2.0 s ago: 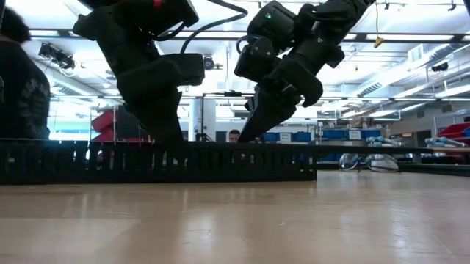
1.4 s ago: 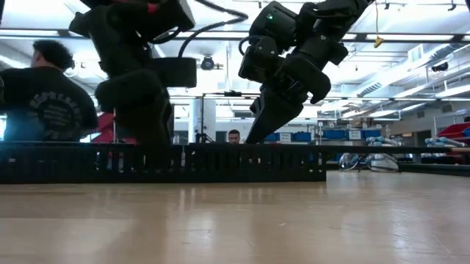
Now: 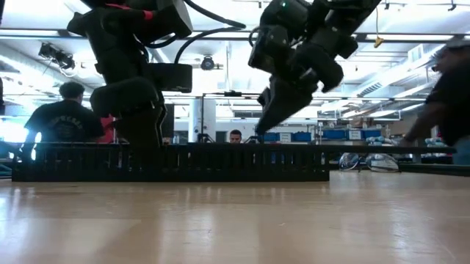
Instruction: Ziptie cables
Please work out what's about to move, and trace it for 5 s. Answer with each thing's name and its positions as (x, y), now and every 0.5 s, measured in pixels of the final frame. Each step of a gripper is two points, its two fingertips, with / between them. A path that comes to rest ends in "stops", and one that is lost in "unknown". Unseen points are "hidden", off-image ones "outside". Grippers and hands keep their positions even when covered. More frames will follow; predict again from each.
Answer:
long black duct cover: (320, 148) (308, 148) (299, 148) (301, 148) (302, 148) (303, 148) (303, 148) (301, 148) (296, 148) (292, 147) (287, 147)
robot's left gripper: (161, 162)/(158, 166) (161, 162)/(159, 166) (162, 163)/(159, 166) (170, 159)/(163, 165) (150, 150)/(135, 156) (137, 153)/(121, 159) (131, 167)/(117, 175) (138, 166)/(129, 171) (139, 165)/(131, 170) (140, 165)/(133, 170) (144, 164)/(140, 168)
robot's right gripper: (254, 129)/(254, 129) (244, 153)/(244, 153) (233, 158)/(233, 158) (238, 162)/(238, 162) (241, 163)/(241, 163) (241, 163)/(241, 163) (241, 163)/(241, 163) (235, 159)/(235, 159) (224, 148)/(224, 148) (237, 113)/(237, 113) (241, 153)/(241, 153)

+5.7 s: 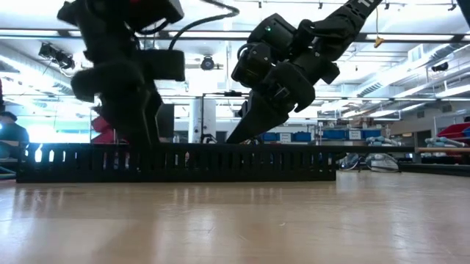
black slotted cable duct: (176, 163) (180, 163) (183, 163) (181, 163) (183, 163) (180, 163) (177, 163) (180, 163) (185, 163) (188, 163) (192, 163)
long black duct cover: (281, 147) (283, 147) (285, 147) (282, 147) (281, 147) (268, 148) (260, 148) (262, 148) (266, 148) (261, 148) (251, 148)
bundle of coloured cables: (151, 169) (155, 169) (158, 169) (156, 169) (158, 169) (156, 169) (153, 169) (157, 169) (162, 169) (164, 169) (168, 169)
robot's left gripper: (157, 152)/(149, 155) (125, 151)/(110, 157) (128, 153)/(115, 158) (126, 158)/(115, 162) (129, 158)/(118, 162) (130, 157)/(124, 161) (131, 157)/(126, 161) (106, 156)/(94, 166) (99, 166)/(86, 174) (104, 166)/(93, 174) (107, 165)/(96, 173)
robot's right gripper: (237, 160)/(237, 160) (239, 161)/(239, 161) (239, 161)/(239, 161) (237, 159)/(237, 159) (218, 148)/(218, 148) (233, 107)/(233, 107) (244, 150)/(244, 150) (254, 158)/(254, 158) (255, 158)/(255, 158) (246, 157)/(246, 157) (215, 160)/(215, 160)

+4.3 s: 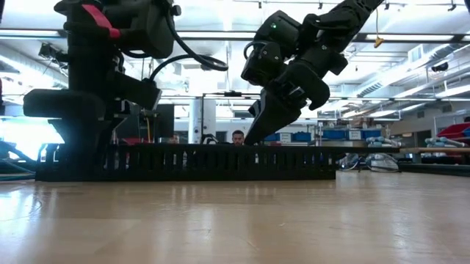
black slotted cable duct: (187, 163) (189, 163) (195, 163) (201, 163) (205, 163) (208, 163) (212, 163) (215, 163) (216, 163) (218, 163) (220, 163)
long black duct cover: (268, 148) (250, 148) (252, 148) (254, 148) (258, 147) (260, 147) (247, 146) (240, 146) stops
bundle of coloured cables: (163, 169) (166, 169) (171, 169) (177, 169) (180, 169) (183, 169) (186, 169) (188, 169) (189, 169) stops
robot's left gripper: (100, 168)/(90, 175) (106, 165)/(96, 173) (111, 162)/(98, 173) (90, 155)/(66, 171) (85, 165)/(63, 173) (85, 166)/(70, 172) (94, 165)/(81, 169) (100, 164)/(84, 170) (88, 160)/(53, 169) (90, 158)/(61, 168) (90, 159)/(68, 167)
robot's right gripper: (252, 156)/(252, 156) (223, 162)/(223, 162) (220, 163)/(220, 163) (225, 165)/(225, 165) (232, 164)/(232, 164) (245, 128)/(245, 128) (250, 148)/(250, 148) (238, 163)/(238, 163) (241, 165)/(241, 165) (241, 164)/(241, 164) (238, 140)/(238, 140)

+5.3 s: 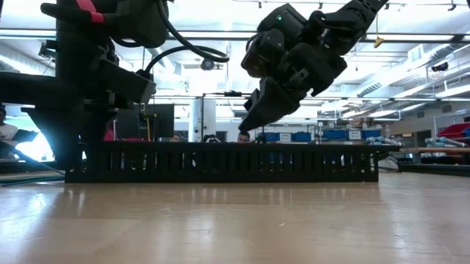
long black duct cover: (245, 146) (234, 146) (233, 146) (233, 146) (233, 146) (233, 146) (232, 146) (231, 146) (231, 146) stops
robot's left gripper: (91, 160)/(70, 167) (90, 160)/(69, 168) (90, 158)/(69, 168) (93, 157)/(74, 168) (67, 131)/(34, 138) (45, 166)/(35, 175) (28, 162)/(22, 165) (54, 163)/(54, 163) (60, 176)/(60, 176) (68, 180)/(68, 180) (70, 180)/(70, 180)
robot's right gripper: (237, 125)/(237, 125) (241, 150)/(241, 150) (240, 160)/(240, 160) (241, 160)/(241, 160) (241, 159)/(241, 159) (241, 159)/(241, 159) (239, 158)/(239, 158) (238, 158)/(238, 158) (238, 157)/(238, 157) (234, 154)/(234, 154) (226, 152)/(226, 152)

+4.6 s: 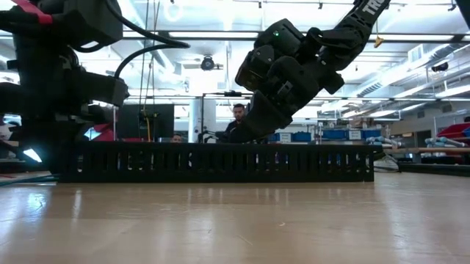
black slotted cable duct: (217, 163) (217, 163) (219, 163) (225, 163) (229, 163) (229, 163) (222, 162) (219, 162) (227, 162) stops
bundle of coloured cables: (189, 169) (189, 169) (192, 169) (197, 169) (200, 169) (200, 169) (194, 169) (191, 169) (198, 169) stops
robot's left gripper: (69, 180)/(69, 180) (71, 180)/(71, 180) (70, 179)/(70, 179) (72, 180)/(72, 180) (83, 178)/(83, 178) (83, 178)/(83, 178) (81, 179)/(81, 179) (77, 180)/(77, 180) (78, 178)/(78, 178) (74, 176)/(74, 176) (83, 146)/(83, 146)
robot's right gripper: (232, 152)/(232, 152) (224, 156)/(224, 156) (218, 133)/(218, 133) (295, 122)/(295, 122) (361, 140)/(361, 140) (378, 154)/(378, 154) (362, 159)/(362, 159) (353, 160)/(353, 160) (365, 149)/(365, 149) (329, 110)/(329, 110) (280, 105)/(280, 105)

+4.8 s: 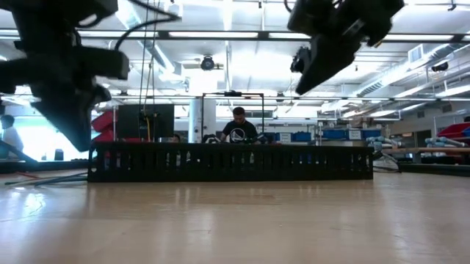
black slotted cable duct: (231, 162) (231, 162) (227, 162) (225, 162) (232, 162) (239, 162) (242, 162) (245, 162) stops
long black duct cover: (234, 147) (234, 147) (230, 147) (228, 147) (234, 147) (241, 148) (245, 149) stops
bundle of coloured cables: (202, 169) (202, 169) (199, 169) (197, 169) (203, 169) (212, 167) stops
robot's left gripper: (84, 152)/(84, 152) (80, 159)/(80, 159) (88, 175)/(88, 175) (87, 182)/(87, 182) (56, 153)/(56, 153) (93, 104)/(93, 104) (78, 103)/(78, 103) (81, 106)/(81, 107) (90, 103)/(87, 111) (116, 71)/(118, 73) (143, 63)/(139, 52)
robot's right gripper: (296, 89)/(296, 89) (266, 128)/(266, 128) (258, 138)/(258, 138) (248, 150)/(248, 150) (252, 154)/(252, 154) (254, 157)/(254, 157) (253, 153)/(253, 153) (256, 141)/(256, 141) (254, 124)/(254, 124) (307, 67)/(307, 67) (345, 29)/(345, 29)

